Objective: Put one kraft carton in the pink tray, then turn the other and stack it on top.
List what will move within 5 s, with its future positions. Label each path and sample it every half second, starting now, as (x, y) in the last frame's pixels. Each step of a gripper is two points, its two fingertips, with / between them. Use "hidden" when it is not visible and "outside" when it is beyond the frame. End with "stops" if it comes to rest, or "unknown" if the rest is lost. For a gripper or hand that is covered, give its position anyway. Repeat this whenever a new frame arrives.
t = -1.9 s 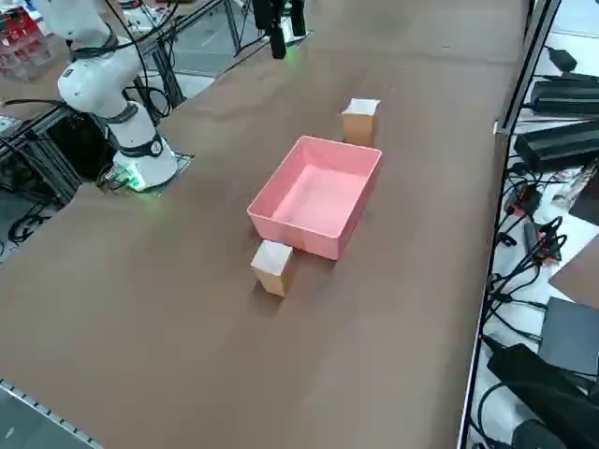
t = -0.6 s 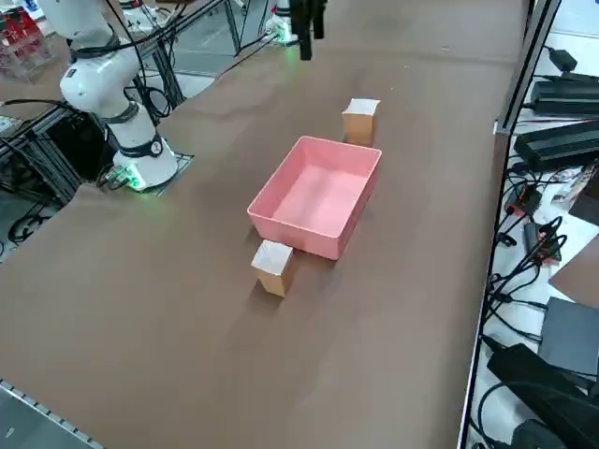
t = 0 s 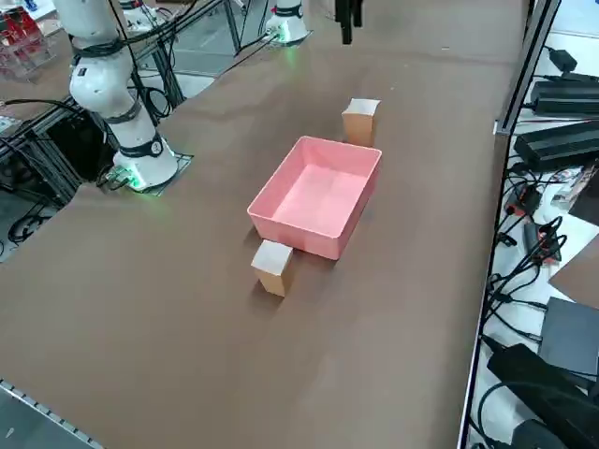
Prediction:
kraft carton with white interior: (360, 123) (360, 123) (360, 123) (361, 122) (362, 121) (364, 121) (352, 107) (339, 93) (330, 102) (323, 133) (316, 165)
gripper: (346, 43)/(357, 27) (361, 58)/(370, 44) (361, 82)/(368, 72) (365, 103)/(371, 93) (366, 117)/(368, 112) (370, 110)/(370, 110) (369, 77)/(369, 77) (337, 62)/(337, 62) (314, 84)/(314, 84) (299, 137)/(299, 137) (303, 156)/(303, 156)

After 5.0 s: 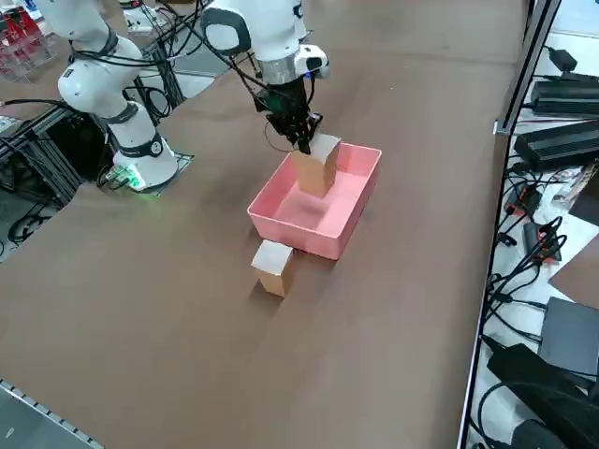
kraft carton with white interior: (316, 165) (316, 175) (317, 181) (317, 186) (315, 186) stops
gripper: (303, 156)/(303, 156) (303, 169)/(303, 169) (305, 178)/(300, 177) (318, 167)/(292, 161) (317, 127)/(284, 116) (295, 157)/(266, 138) (265, 192)/(256, 162) (260, 206)/(273, 176) (266, 236)/(286, 209) (267, 257)/(287, 232) (271, 261)/(289, 239)

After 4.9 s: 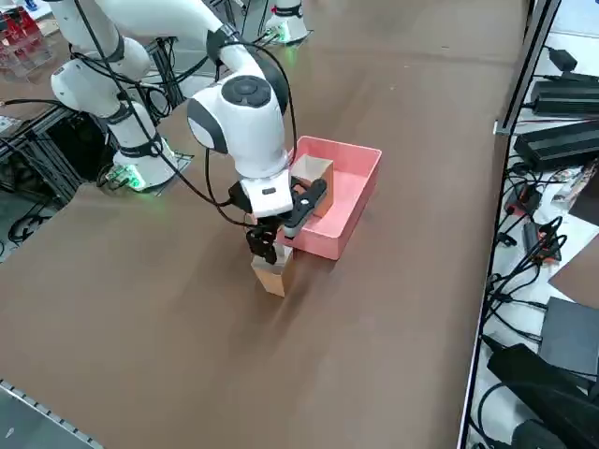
kraft carton with white interior: (273, 268) (272, 264) (271, 261) (276, 217) (286, 133) (295, 132) (303, 131) (307, 135) (308, 144) (308, 158) (310, 178)
gripper: (271, 261)/(289, 238) (274, 259)/(284, 246) (280, 250)/(280, 250) (272, 209)/(272, 209) (285, 117)/(285, 117) (293, 95)/(293, 95) (295, 111)/(294, 111) (294, 122)/(294, 122) (294, 135)/(293, 135) (294, 148)/(292, 147) (302, 157)/(281, 153)

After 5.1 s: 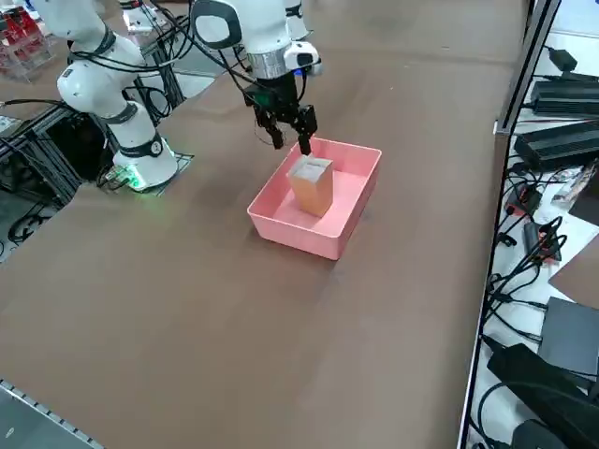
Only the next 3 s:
gripper: (305, 155)/(279, 149) (297, 116)/(271, 103) (282, 58)/(278, 39) (271, 36)/(288, 15) (265, 27)/(291, 7) (264, 28)/(293, 9) (265, 33)/(290, 14)

